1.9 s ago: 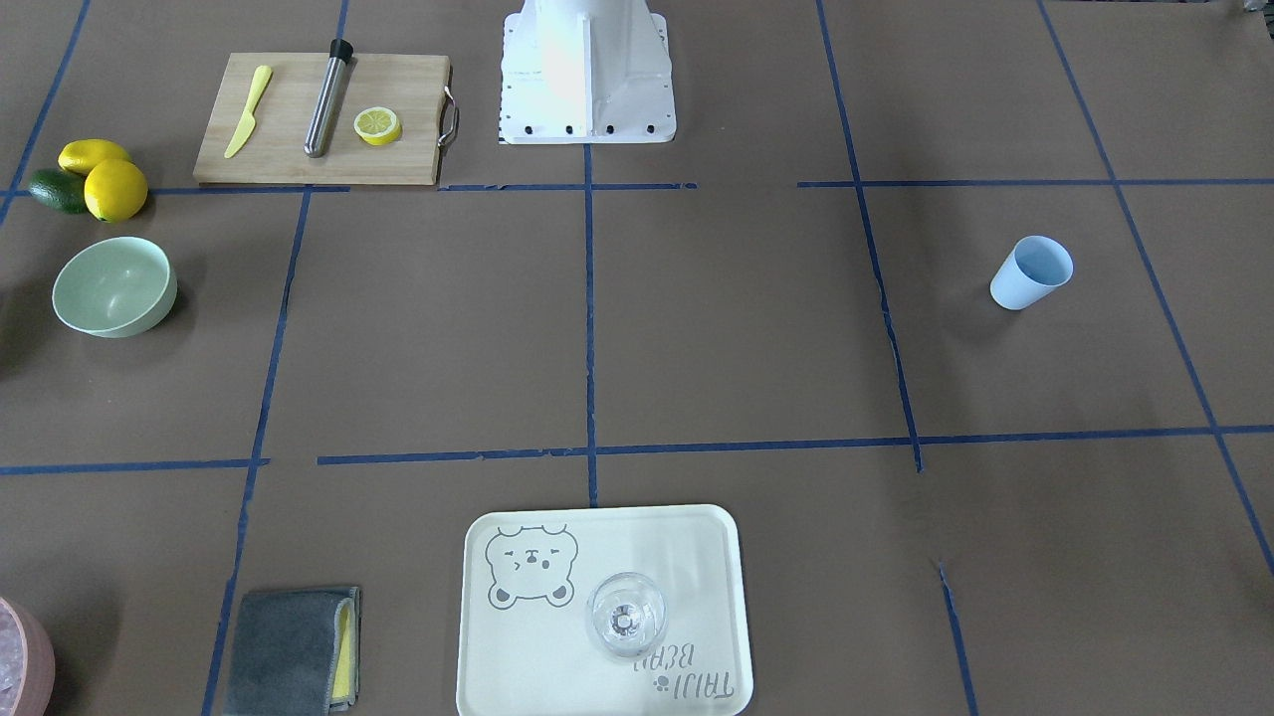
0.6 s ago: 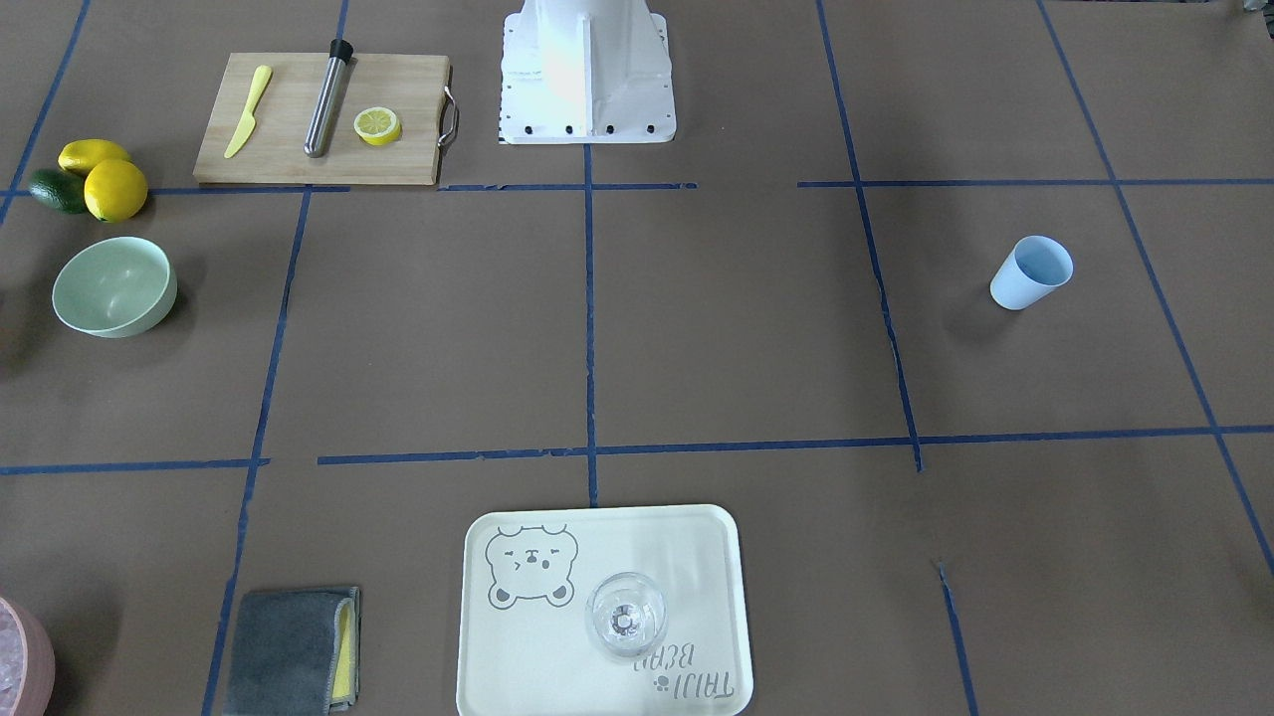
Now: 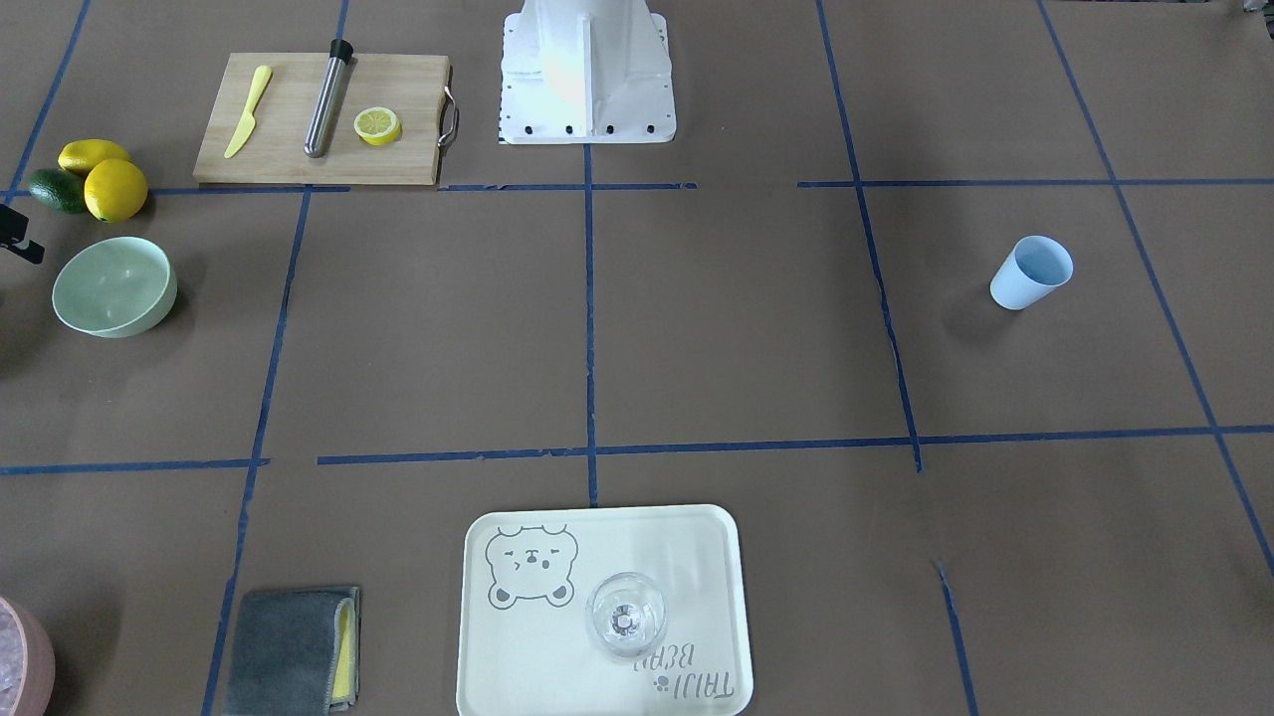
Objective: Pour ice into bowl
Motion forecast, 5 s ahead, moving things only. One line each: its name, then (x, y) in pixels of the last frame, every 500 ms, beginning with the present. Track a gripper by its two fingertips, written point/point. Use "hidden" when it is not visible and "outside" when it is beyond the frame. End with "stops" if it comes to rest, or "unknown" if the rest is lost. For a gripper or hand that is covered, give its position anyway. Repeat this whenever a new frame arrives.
light green bowl: (114, 286) (114, 286) (116, 286) (124, 286) (132, 286) (297, 281) (494, 275) (635, 273) (651, 282) (667, 290) (667, 290)
robot's left gripper: outside outside outside outside outside outside outside outside outside/(1257, 208) (1257, 271)/(1180, 240) (1185, 242)/(1112, 215)
robot's right gripper: (49, 257)/outside (74, 265)/(5, 272) (100, 285)/(39, 287) (112, 292)/(57, 294) (96, 297)/(91, 297) (163, 293)/(159, 293) (425, 278)/(422, 278) (617, 273)/(613, 272) (637, 281)/(621, 277) (641, 266)/(581, 254) (562, 291)/(501, 275)

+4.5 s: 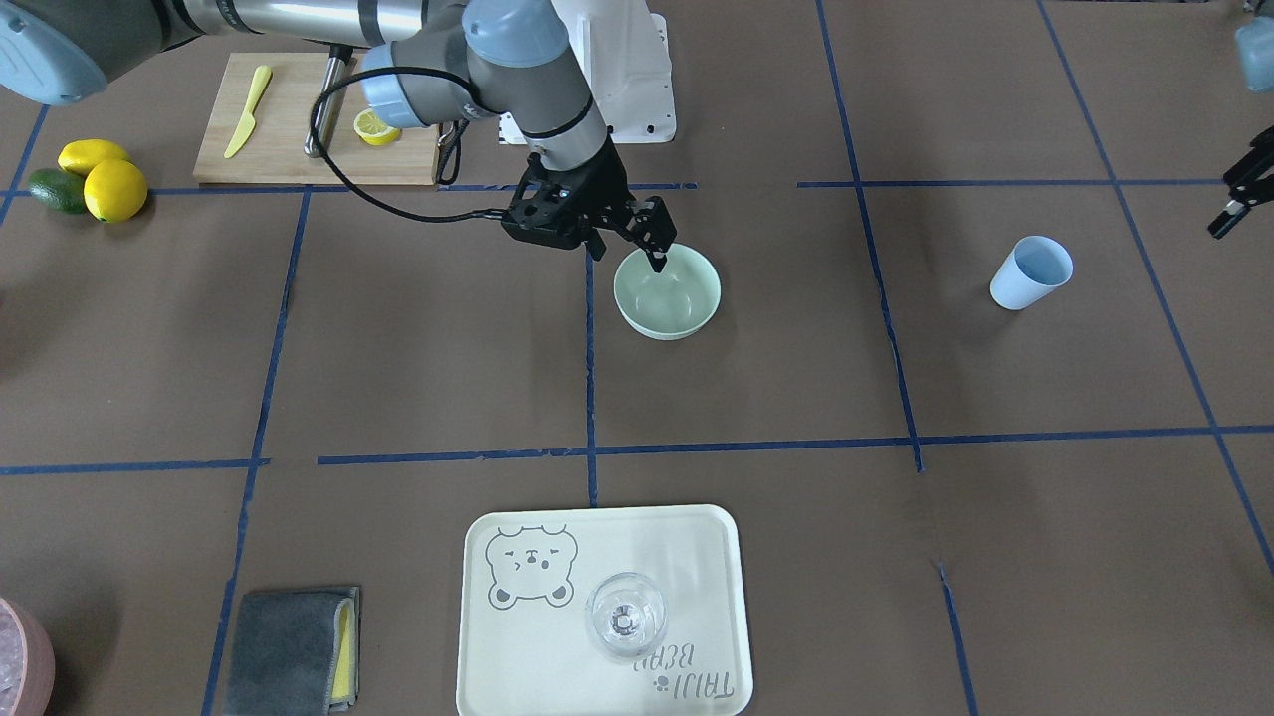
robot's left gripper: (1272, 272)/(1194, 241) (1186, 245)/(1113, 218) (1162, 249)/(1087, 232) (1115, 247)/(1051, 238) (1091, 235)/(1028, 227) (1060, 235)/(998, 225) (1050, 247)/(989, 239) (1067, 260)/(1004, 255) (1087, 277)/(1022, 276) (1071, 286)/(1006, 286) (1071, 292)/(1006, 293)
robot's right gripper: (651, 265)/(591, 254) (565, 290)/(503, 274) (558, 293)/(497, 278) (551, 304)/(490, 288) (544, 307)/(483, 291) (537, 308)/(477, 294) stops

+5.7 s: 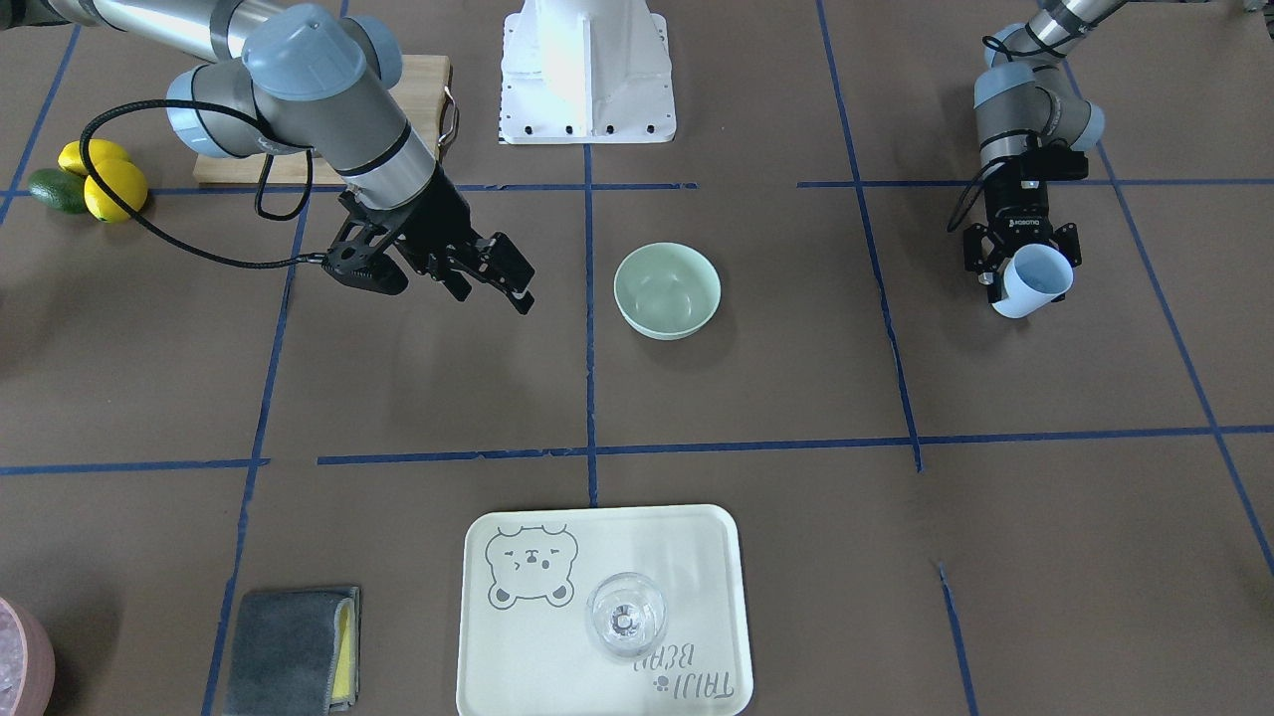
light blue cup: (1033, 280) (997, 275) (962, 270) (884, 262) (793, 254) (756, 247) (762, 241) (762, 236) (761, 231) (761, 226) (774, 217)
robot's left gripper: (1061, 301)/(997, 302) (1051, 318)/(1001, 318) (990, 312)/(934, 306) (887, 305)/(829, 299) (787, 289)/(734, 289) (771, 275)/(733, 286) (764, 256)/(753, 278) (739, 242)/(754, 266) (741, 239)/(767, 262) (748, 234)/(772, 259) (776, 218)/(781, 250)
robot's right gripper: (527, 309)/(470, 297) (528, 309)/(470, 297) (526, 309)/(468, 297) (510, 312)/(454, 300) (465, 319)/(411, 303) (453, 325)/(400, 307) (445, 331)/(392, 312) (435, 336)/(382, 315) (432, 337)/(380, 316) (429, 338)/(377, 317) (416, 342)/(365, 320)

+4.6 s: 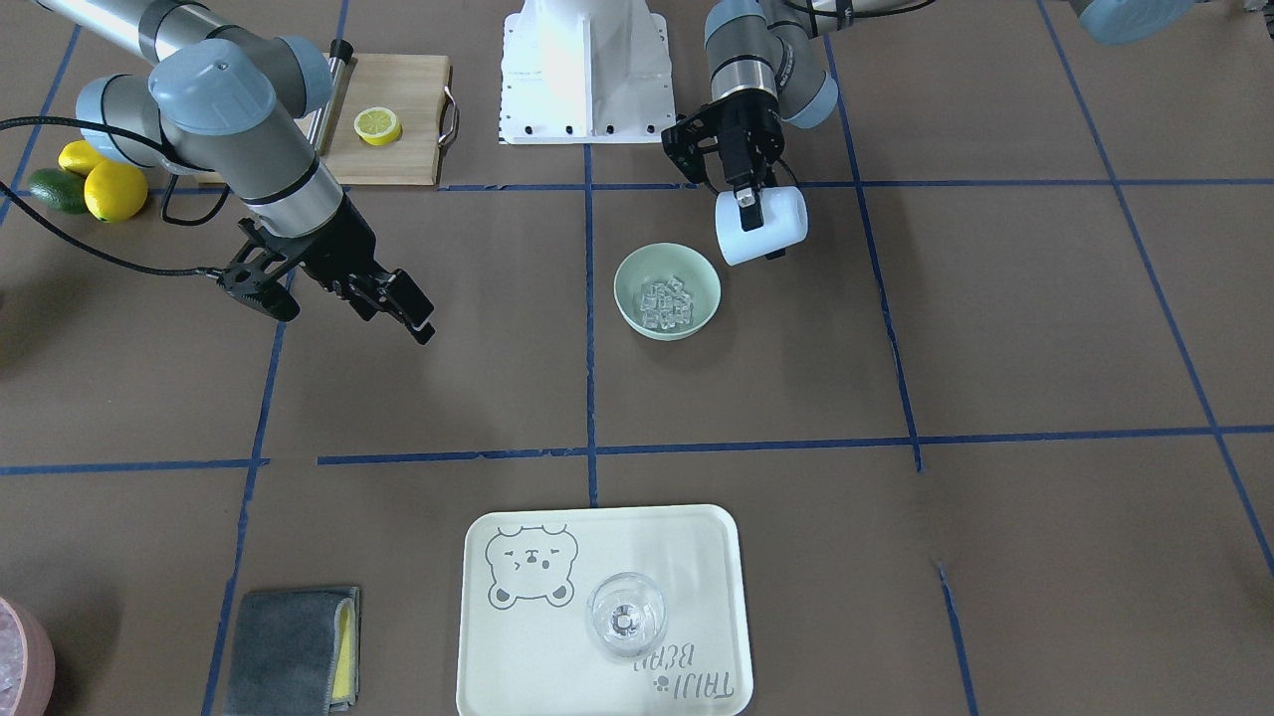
light blue cup: (760, 225) (777, 216) (793, 207) (809, 197) (813, 199) (816, 201) (829, 244) (854, 337) (908, 366) (989, 373) (1078, 346)
robot's left gripper: (751, 232)/(773, 258) (782, 218)/(784, 251) (799, 218)/(795, 251) (816, 206)/(802, 241) (843, 199)/(818, 235) (830, 201)/(811, 237) (829, 232)/(822, 273) (853, 358)/(840, 385) (908, 429)/(855, 428) (1005, 419)/(938, 417) (1117, 373)/(1062, 375)

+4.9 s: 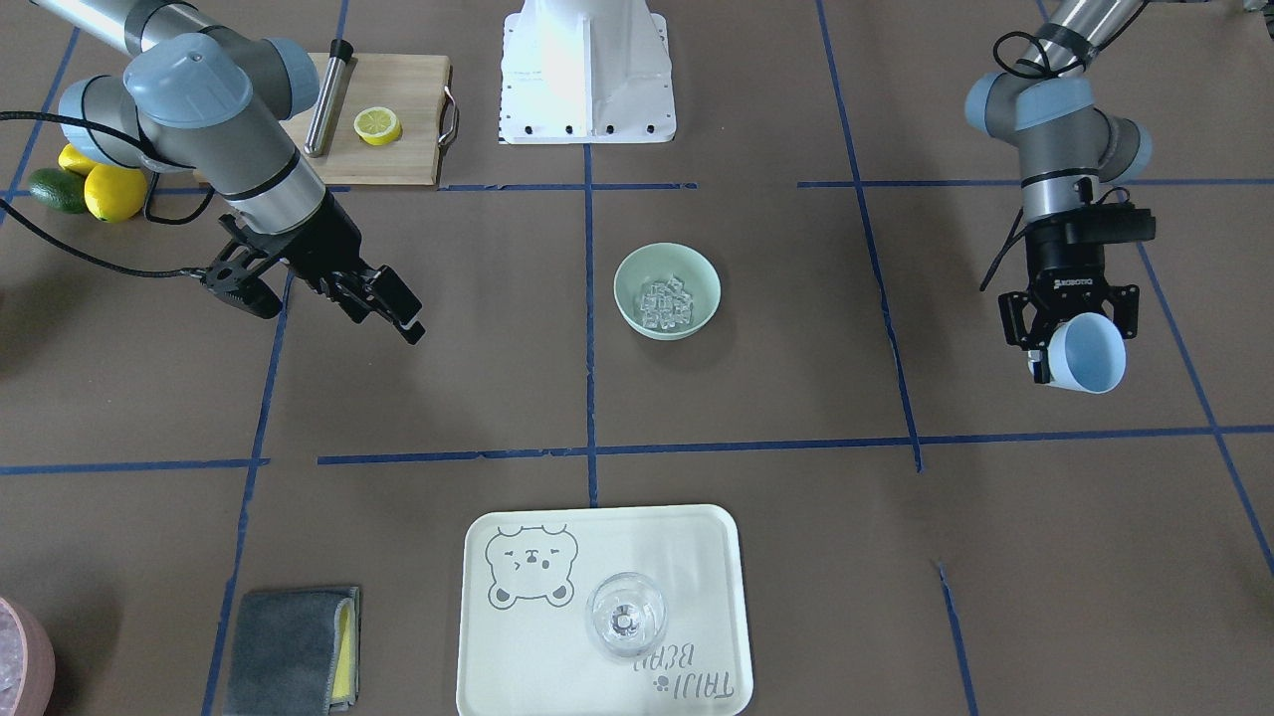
light blue cup: (1083, 352) (1064, 327) (1045, 303) (1036, 288) (1039, 283) stops
robot's left gripper: (1101, 385)/(1043, 388) (1077, 341)/(1028, 343) (1059, 323)/(1012, 325) (1060, 316)/(1013, 319) (1067, 308)/(1018, 312) (1060, 298)/(996, 300) (1056, 274)/(992, 270) (1078, 242)/(1012, 229) (1125, 206)/(1059, 183) (1158, 212)/(1091, 185) (1213, 253)/(1137, 229)
robot's right gripper: (418, 339)/(367, 320) (419, 337)/(368, 319) (420, 333)/(369, 315) (422, 331)/(371, 314) (422, 331)/(371, 314) (424, 330)/(373, 313) (424, 330)/(374, 312) (426, 328)/(375, 310) (464, 296)/(411, 283) (537, 234)/(480, 226) (620, 237)/(558, 226)

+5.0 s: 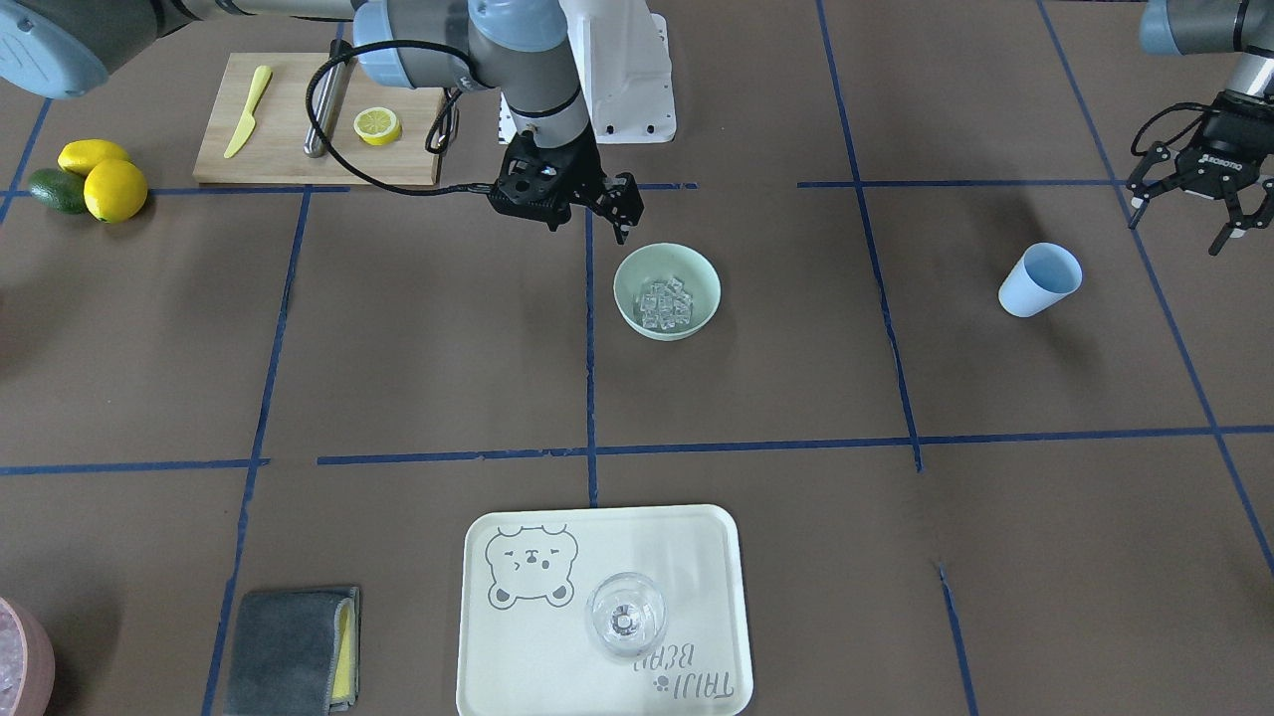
light green bowl: (667, 290) (667, 290) (667, 290) (665, 289) (655, 280) (499, 283) (328, 290) (246, 301) (163, 311) stops
ice cubes: (663, 304) (663, 304) (663, 304) (661, 302) (652, 294) (507, 297) (348, 304) (265, 313) (183, 322) stops
robot's left gripper: (1215, 253)/(1139, 229) (1254, 265)/(1173, 242) (1266, 273)/(1184, 249) stops
robot's right gripper: (622, 238)/(559, 227) (645, 274)/(584, 262) (638, 290)/(588, 279) (628, 290)/(618, 288) (621, 280)/(617, 279) (492, 275)/(489, 275) (274, 297)/(271, 297) (132, 320)/(128, 320) stops

